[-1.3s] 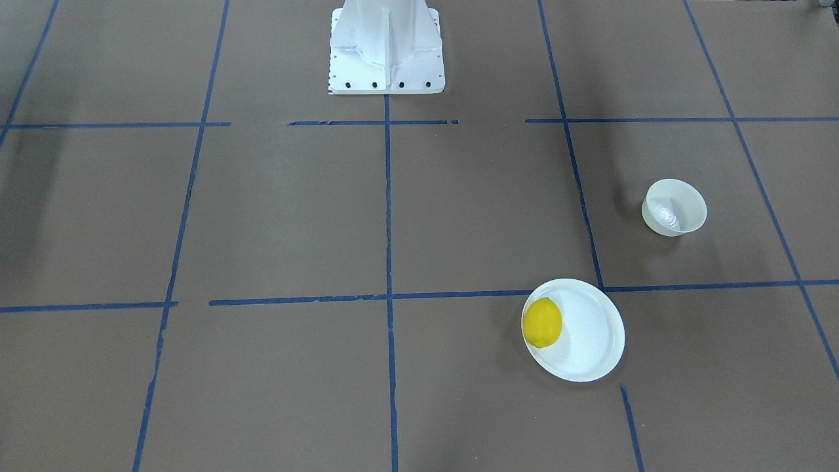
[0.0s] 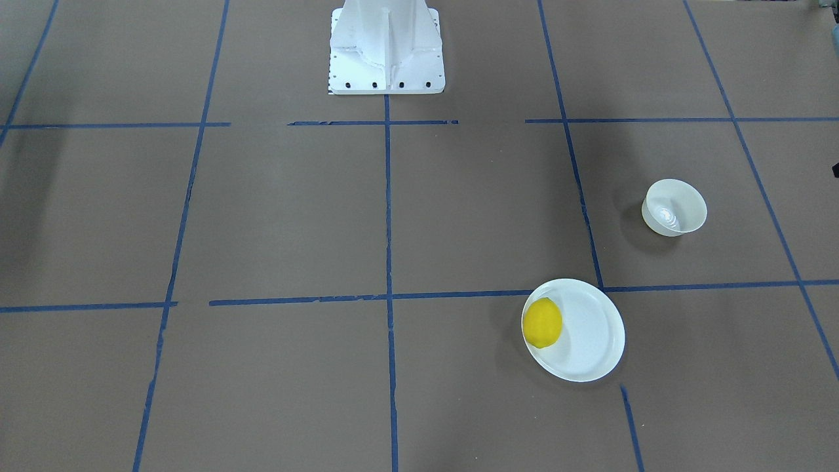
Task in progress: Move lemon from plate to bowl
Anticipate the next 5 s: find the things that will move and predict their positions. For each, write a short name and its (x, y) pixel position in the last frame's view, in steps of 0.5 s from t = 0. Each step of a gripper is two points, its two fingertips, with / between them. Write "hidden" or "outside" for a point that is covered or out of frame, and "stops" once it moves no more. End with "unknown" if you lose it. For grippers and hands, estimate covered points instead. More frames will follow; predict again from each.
yellow lemon: (541, 323) (541, 323) (541, 323) (541, 323) (541, 323) (541, 324) (576, 326) (629, 329) (676, 277) (722, 222) (721, 205)
robot's left gripper: outside/(831, 177) (783, 239)/(728, 227) (658, 281)/(605, 275) (601, 320)/(550, 317) (574, 329)/(526, 325) (563, 325)/(517, 319) (563, 328)/(530, 324) (635, 326)/(599, 323) (728, 257)/(689, 250) (753, 209)/(717, 205) (717, 205)/(686, 202)

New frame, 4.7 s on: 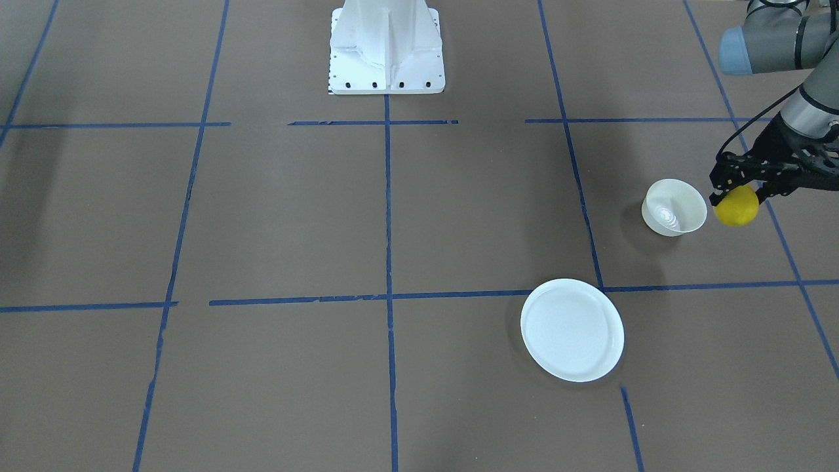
yellow lemon: (737, 205) (714, 205) (692, 205) (670, 206) stops
robot's left gripper: (746, 208)/(712, 204) (709, 204)/(678, 200) (697, 203)/(666, 199) (703, 200)/(661, 195) (755, 198)/(708, 191) outside outside outside outside stops

